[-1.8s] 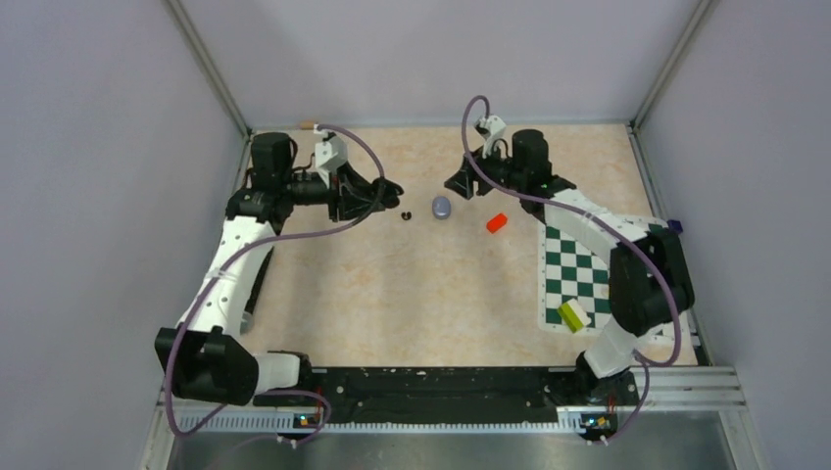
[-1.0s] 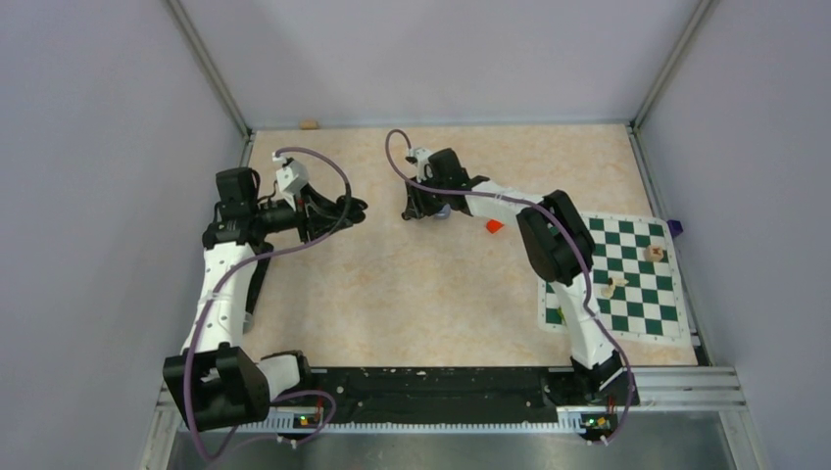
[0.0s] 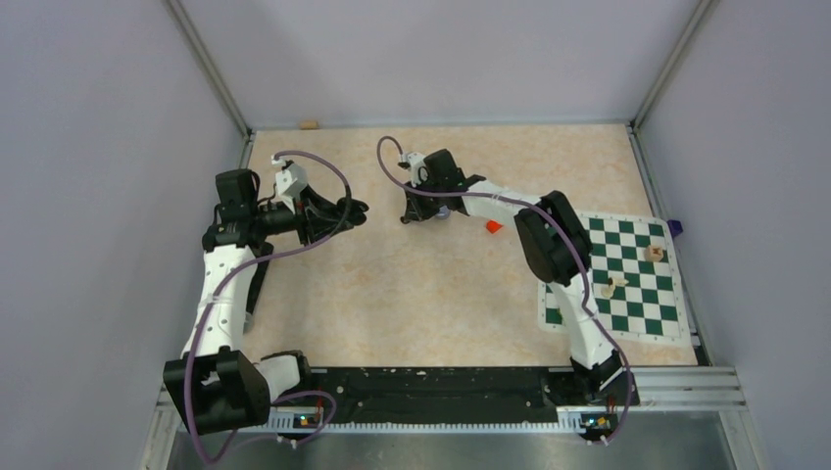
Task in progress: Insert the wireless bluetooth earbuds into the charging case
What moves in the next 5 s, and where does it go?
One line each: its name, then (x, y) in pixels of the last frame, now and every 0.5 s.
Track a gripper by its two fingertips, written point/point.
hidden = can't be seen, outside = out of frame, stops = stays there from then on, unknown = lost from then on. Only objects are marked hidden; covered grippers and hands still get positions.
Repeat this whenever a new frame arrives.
black earbud: (405, 219) (430, 248) (450, 270) (460, 280) (460, 280) (460, 280) (460, 280) (460, 280) (460, 280) (460, 280) hidden
black charging case: (353, 212) (354, 213) (356, 217) (357, 221) (357, 222) (366, 223) (369, 214) stops
robot's right gripper: (405, 218)/(407, 217) (421, 232)/(422, 230) (452, 273)/(452, 268) (452, 274)/(452, 262) (473, 257)/(479, 250) (469, 278)/(474, 272) (465, 280)/(470, 274) (452, 275)/(456, 268) (455, 275)/(464, 258) (462, 285)/(472, 261) (460, 277)/(471, 252)

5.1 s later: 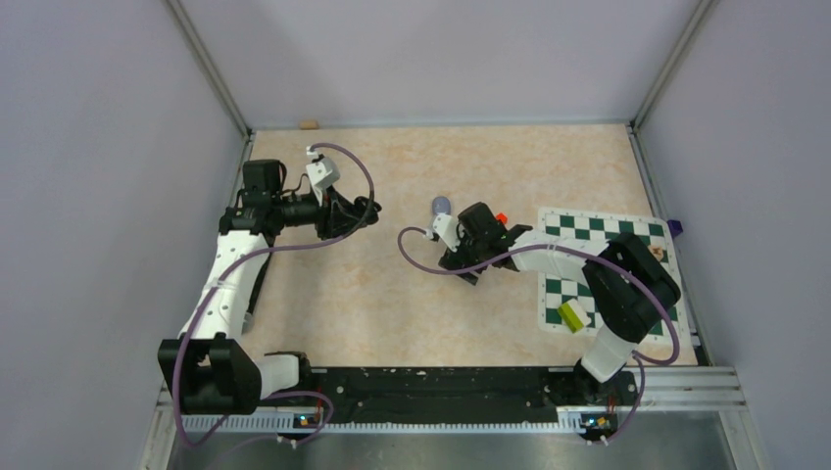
robot's right gripper: (461, 273)/(473, 248) (463, 273)/(474, 247) (468, 272)/(479, 245) (474, 267)/(485, 241) (479, 263)/(491, 238) (488, 250)/(496, 244) (480, 260)/(484, 259) (478, 261)/(482, 261) (474, 258)/(480, 257) (472, 256)/(479, 254) (464, 245)/(471, 243)

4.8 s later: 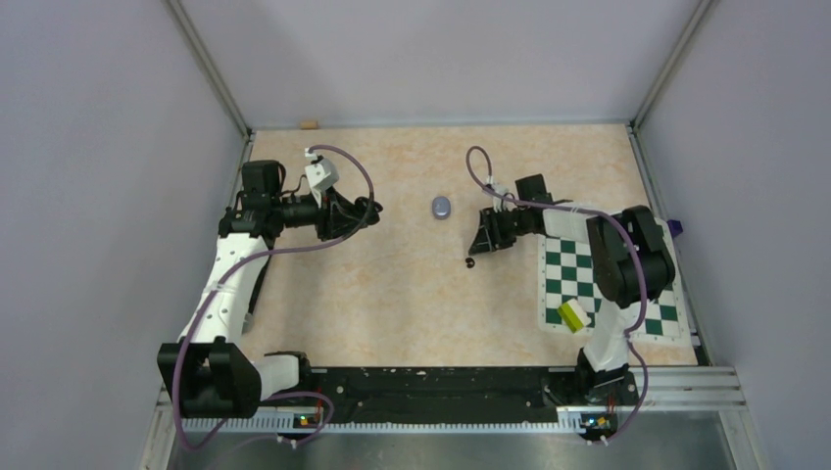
robot's right gripper: (469, 253)/(476, 250) (457, 253)/(463, 250) (465, 265)/(470, 263) (473, 276)/(478, 273) (478, 281)/(481, 267) (481, 288)/(479, 269) (480, 290)/(477, 280) (480, 289)/(478, 282) (477, 286)/(475, 280) (475, 282)/(473, 277) (473, 278)/(472, 273)

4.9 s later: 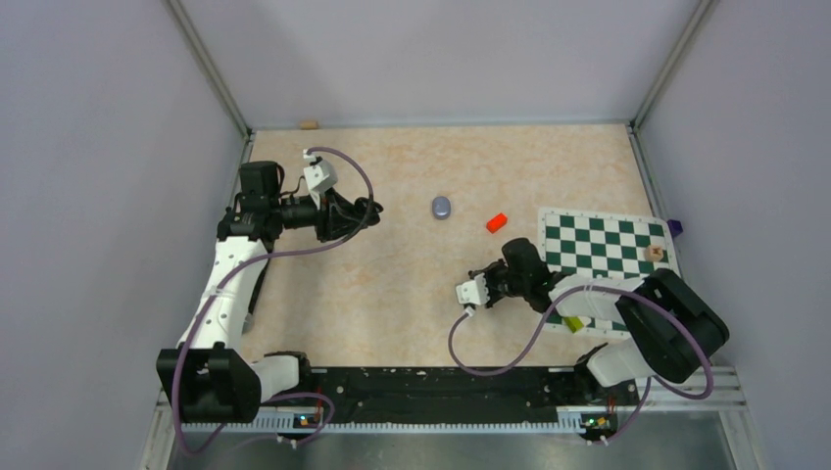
black earbud: (473, 274) hidden hidden hidden (448, 215) (444, 206) (446, 218) (442, 227) (439, 231) stops
black charging case: (369, 212) (369, 212) (369, 212) (370, 213) (385, 218) (415, 224) (427, 228) (431, 231) stops
robot's left gripper: (364, 214)/(368, 223) (364, 214)/(368, 223) (364, 214)/(368, 223) (366, 216)/(369, 225) (374, 222)/(375, 231) (410, 220)/(410, 230) (424, 227)/(423, 237) (429, 231)/(428, 241) stops
robot's right gripper: (474, 279)/(473, 274) (472, 275)/(472, 274) (469, 266)/(469, 265) (463, 249)/(463, 248) (450, 210)/(450, 209) (448, 202)/(448, 201) (452, 219)/(452, 217) (444, 224)/(444, 222) (440, 226)/(440, 224) (435, 230)/(435, 229) (433, 230)/(433, 229)

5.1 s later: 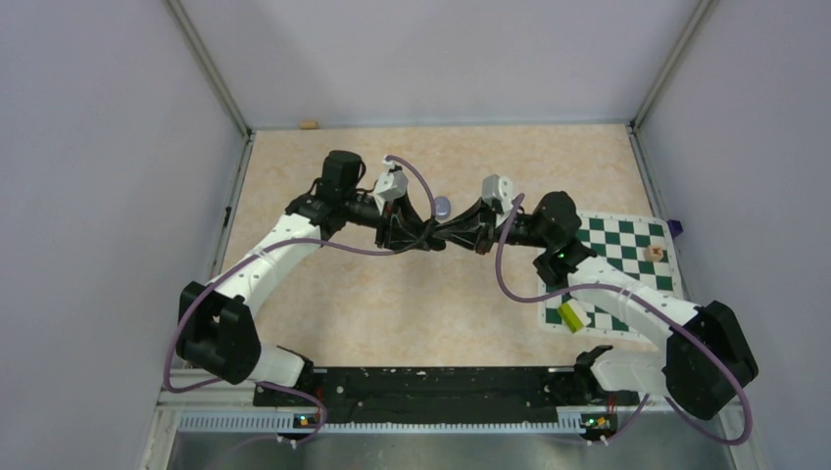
robot's right gripper: (432, 231)/(432, 230) (431, 232)/(431, 231) (430, 233)/(430, 231) (431, 238)/(431, 230) (441, 238)/(442, 222) (445, 219)/(454, 197) (448, 217)/(457, 195) (445, 231)/(452, 207) (444, 235)/(449, 211) (445, 242)/(448, 214) (445, 250)/(446, 220)

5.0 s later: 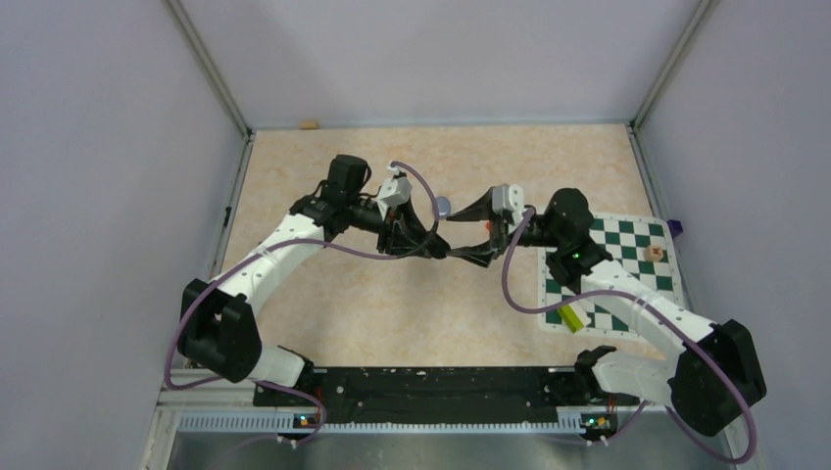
black charging case: (438, 247) (436, 243) (439, 243) (439, 243) (439, 243) (439, 243) (439, 243) (439, 245) (437, 247) (432, 240) (425, 225)
robot's right gripper: (445, 250)/(446, 219) (444, 235)/(451, 205) (445, 244)/(450, 209) (444, 251)/(449, 207) (442, 246)/(451, 204) (442, 252)/(448, 209) (453, 220)/(470, 178) (451, 217)/(470, 178) (446, 231)/(460, 191) (445, 244)/(452, 202) (460, 201)/(487, 167)

